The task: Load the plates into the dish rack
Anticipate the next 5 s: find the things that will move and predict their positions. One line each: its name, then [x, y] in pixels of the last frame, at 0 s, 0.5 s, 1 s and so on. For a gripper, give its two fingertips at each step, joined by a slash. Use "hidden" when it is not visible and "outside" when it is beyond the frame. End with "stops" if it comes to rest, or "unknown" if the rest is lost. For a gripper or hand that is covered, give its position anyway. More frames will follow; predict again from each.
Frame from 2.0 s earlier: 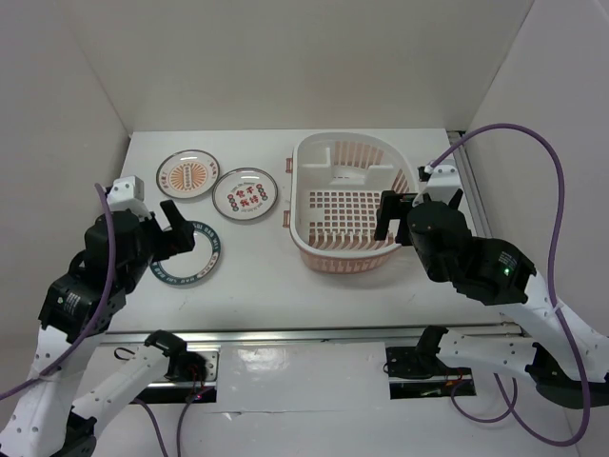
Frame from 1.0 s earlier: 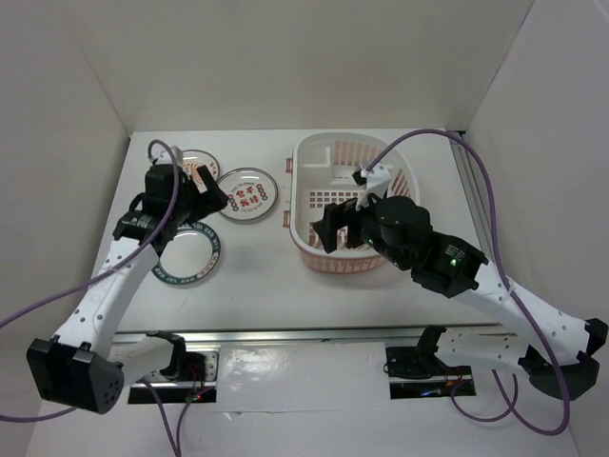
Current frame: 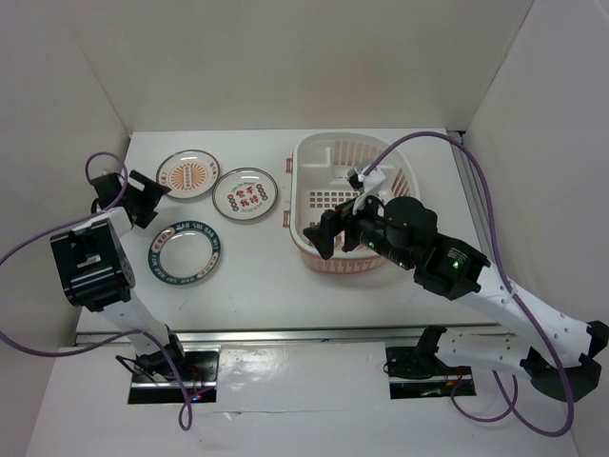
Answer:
orange sunburst plate: [187, 174] [188, 174] [189, 173] [181, 153] [149, 107] [212, 151] [238, 178] [240, 180] [249, 174] [336, 141] [340, 180]
robot's left gripper: [155, 212]/[168, 189] [163, 204]/[172, 185] [169, 193]/[172, 187] [170, 184]/[170, 184] [126, 134]/[126, 134] [179, 169]/[179, 169] [200, 185]/[200, 185] [201, 186]/[201, 186] [192, 187]/[205, 186] [182, 191]/[199, 182] [174, 197]/[192, 182]
robot's right gripper: [304, 229]/[334, 208] [297, 234]/[326, 212] [295, 236]/[323, 214] [293, 234]/[323, 214] [288, 228]/[318, 212] [288, 190]/[312, 164] [282, 182]/[303, 160] [271, 176]/[284, 167] [272, 172]/[273, 172] [354, 150]/[357, 150] [359, 190]/[361, 191]

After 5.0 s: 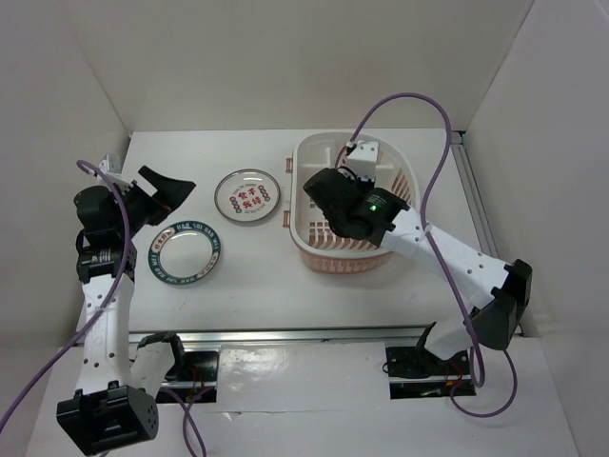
orange sunburst plate: [341, 183] hidden hidden hidden hidden hidden hidden hidden hidden [322, 213] [322, 213]
robot's left gripper: [174, 197]/[192, 182] [175, 199]/[193, 184] [175, 199]/[193, 184] [175, 199]/[194, 184] [176, 199]/[194, 184] [176, 199]/[194, 184] [177, 200]/[195, 185] [177, 200]/[195, 185] [178, 201]/[196, 185] [186, 192]/[199, 172] [200, 170]/[216, 155]
robot's right gripper: [359, 192]/[361, 192] [350, 208]/[352, 208] [343, 213]/[345, 213] [344, 215]/[346, 215] [341, 218]/[343, 218] [339, 219]/[342, 219] [330, 220]/[340, 221] [314, 216]/[344, 219] [312, 208]/[344, 212] [289, 225]/[331, 214] [291, 238]/[334, 220]

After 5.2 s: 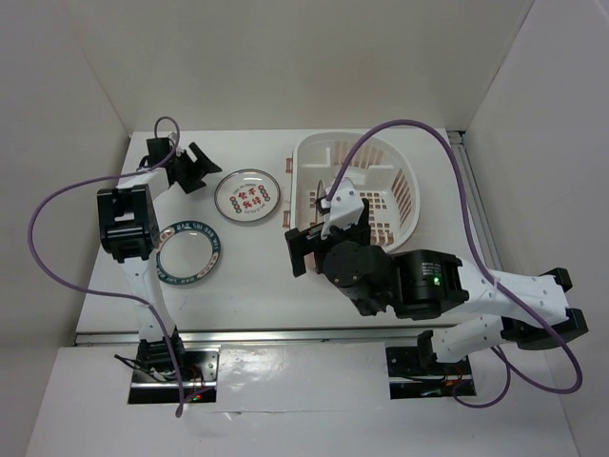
white plate with red characters: [247, 195] [247, 195] [252, 194] [255, 188] [234, 171] [232, 167] [236, 168] [238, 170] [239, 170] [239, 167] [279, 153]
robot's left gripper: [205, 184]/[220, 169] [216, 187]/[229, 177] [224, 190]/[229, 186] [228, 189]/[231, 187] [203, 167]/[204, 165] [183, 152]/[185, 151] [196, 160]/[197, 159] [196, 158]/[197, 158] [198, 162]/[199, 161] [196, 161]/[197, 161] [190, 164]/[204, 161]
robot's right gripper: [289, 236]/[332, 217] [302, 230]/[345, 211] [298, 234]/[340, 214] [298, 235]/[340, 216] [302, 224]/[344, 208] [290, 160]/[329, 147] [312, 147]/[330, 137] [279, 175]/[291, 160] [271, 174]/[279, 170] [270, 166]/[270, 166] [300, 146]/[300, 146]

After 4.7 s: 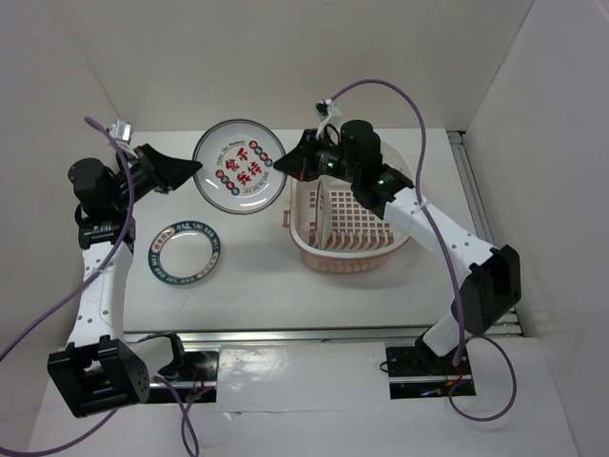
white plate with red characters: [240, 167] [310, 143] [352, 155] hidden hidden hidden hidden hidden hidden hidden hidden
robot's left gripper: [196, 162]/[200, 162] [188, 165]/[203, 160] [186, 171]/[202, 163] stops
robot's right gripper: [276, 163]/[277, 163] [325, 139]/[325, 139] [390, 169]/[390, 169] [386, 189]/[386, 189] [377, 203]/[378, 203] [373, 211]/[374, 211] [372, 213]/[372, 213] [373, 217]/[374, 217] [374, 218]/[375, 218] [373, 220]/[373, 220] [369, 222]/[373, 222]

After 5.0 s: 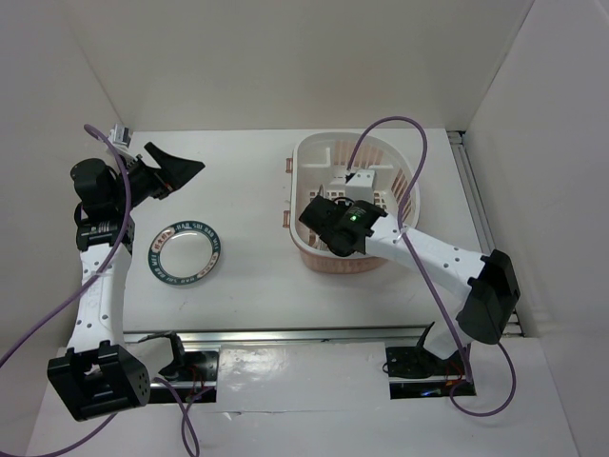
green-rimmed plate: [185, 252] [185, 252] [185, 252] [185, 252] [185, 252] [185, 252] [185, 252] [187, 245] [187, 209] [225, 174] [240, 184]
robot's left gripper: [187, 171]/[202, 163] [186, 170]/[202, 161] [186, 170]/[202, 161] [174, 197]/[191, 176] [169, 270]/[174, 239] [183, 299]/[184, 269] [182, 287]/[182, 270] [182, 279]/[182, 275] [174, 243]/[175, 240] [192, 193]/[194, 192] [207, 196]/[208, 196]
robot's right gripper: [369, 222]/[373, 222] [362, 223]/[375, 224] [348, 220]/[380, 223] [341, 211]/[381, 213] [341, 210]/[383, 205] [336, 217]/[377, 209] [334, 216]/[375, 208] [333, 217]/[373, 208] [317, 216]/[357, 204] [285, 192]/[319, 172] [276, 172]/[301, 155]

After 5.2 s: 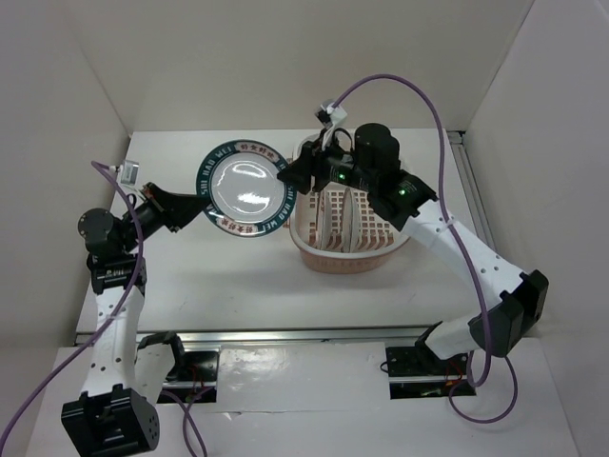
green-rimmed plate: [246, 188] [307, 171] [372, 153] [400, 162] hidden hidden hidden hidden hidden hidden hidden
robot's left gripper: [208, 197]/[209, 197] [202, 196]/[212, 198] [188, 199]/[204, 191] [190, 205]/[205, 195] [190, 206]/[205, 196] [190, 206]/[205, 196] [189, 205]/[205, 195] stops
robot's right gripper: [278, 174]/[288, 166] [278, 180]/[279, 180] [390, 150]/[390, 150] [418, 187]/[419, 187] [404, 207]/[404, 207] [396, 215]/[397, 215] [390, 220]/[390, 220] [389, 222]/[390, 222] [381, 222]/[392, 223] [371, 220]/[403, 222] [363, 218]/[402, 219]

